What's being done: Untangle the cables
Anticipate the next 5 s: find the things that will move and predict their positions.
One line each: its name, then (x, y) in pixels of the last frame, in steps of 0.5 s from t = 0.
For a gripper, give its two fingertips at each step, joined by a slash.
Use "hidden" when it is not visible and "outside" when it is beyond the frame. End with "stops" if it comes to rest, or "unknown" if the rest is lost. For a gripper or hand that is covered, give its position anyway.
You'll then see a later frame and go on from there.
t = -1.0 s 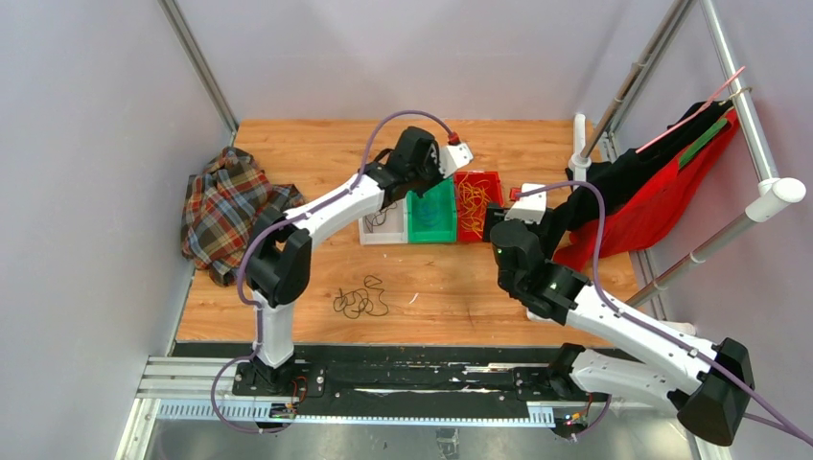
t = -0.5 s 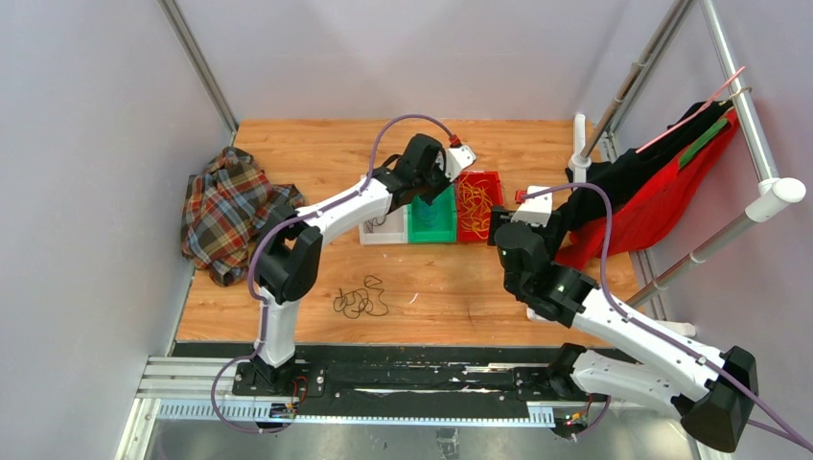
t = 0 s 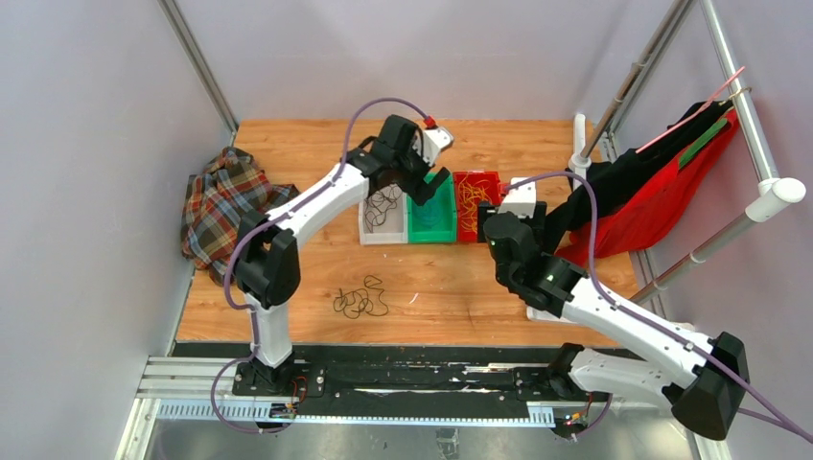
thin dark cable: (361, 299) (361, 299) (361, 299) (358, 286) (352, 274) (346, 266) (347, 259) (349, 251) (357, 228) (346, 225) (337, 226)
robot's left gripper: (411, 169)/(433, 194) (350, 206)/(367, 241) (340, 275)/(346, 304) (344, 282)/(345, 285) (340, 249)/(340, 249) (340, 238)/(340, 238) (340, 245)/(340, 245) (333, 235)/(333, 236) (309, 189)/(309, 190) (323, 185)/(323, 185) (338, 199)/(338, 200)
robot's right gripper: (491, 213)/(526, 213) (461, 216)/(493, 210) (423, 263)/(446, 250) (444, 255)/(455, 250) (403, 251)/(424, 237) (348, 263)/(369, 239) (333, 263)/(354, 241) (358, 272)/(366, 265) (399, 272)/(400, 272) (394, 274)/(410, 263) (379, 257)/(402, 241)

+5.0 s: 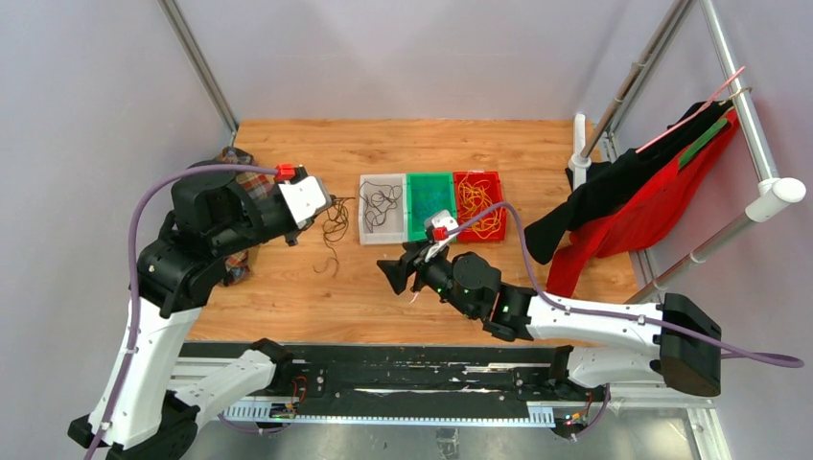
thin dark cable: (334, 227) (369, 206) (383, 198) (383, 201) (382, 205) stops
black garment: (615, 186) (615, 186) (615, 186) (615, 186) (615, 186) (615, 186) (615, 186) (634, 182) (638, 175) stops
robot's left gripper: (337, 199)/(337, 200) (359, 174)/(359, 174) (374, 146)/(374, 146) (376, 155)/(376, 155) (375, 179)/(376, 181) (361, 167)/(380, 198) (265, 191)/(300, 209) (259, 249)/(293, 253) (274, 242)/(306, 245) (284, 229)/(317, 232) (292, 227)/(326, 233)
robot's right gripper: (378, 260)/(401, 244) (414, 229)/(443, 222) (440, 221)/(469, 217) (447, 223)/(475, 220) (450, 224)/(478, 221) (450, 224)/(481, 220) (479, 213)/(511, 213) (560, 234)/(590, 247) (572, 237)/(600, 249) (572, 236)/(599, 248) (546, 238)/(576, 243)

